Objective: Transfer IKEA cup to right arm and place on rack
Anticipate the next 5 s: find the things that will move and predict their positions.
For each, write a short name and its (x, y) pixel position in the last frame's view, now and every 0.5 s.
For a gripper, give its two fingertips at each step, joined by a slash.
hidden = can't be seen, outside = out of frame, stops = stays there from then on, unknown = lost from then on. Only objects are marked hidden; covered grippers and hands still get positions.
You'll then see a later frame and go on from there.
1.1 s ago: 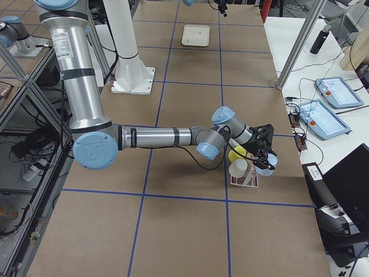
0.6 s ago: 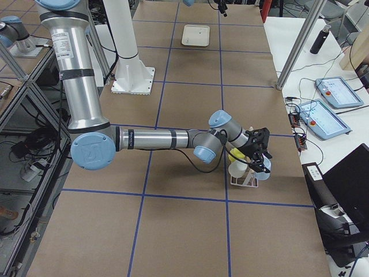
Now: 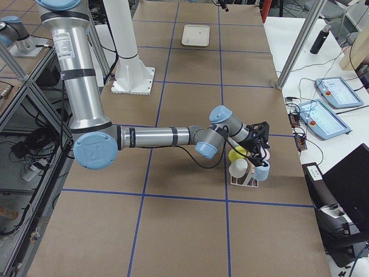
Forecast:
robot's left gripper: (229, 4)/(228, 12) outside outside outside outside outside outside outside outside stops
robot's right gripper: (268, 149)/(266, 166) (264, 153)/(269, 170) (242, 153)/(248, 172) (221, 151)/(226, 170) (216, 152)/(220, 171) (212, 153)/(214, 172) (211, 153)/(213, 172) (211, 152)/(213, 172) (211, 151)/(214, 171) (212, 149)/(215, 169) (212, 146)/(215, 166)

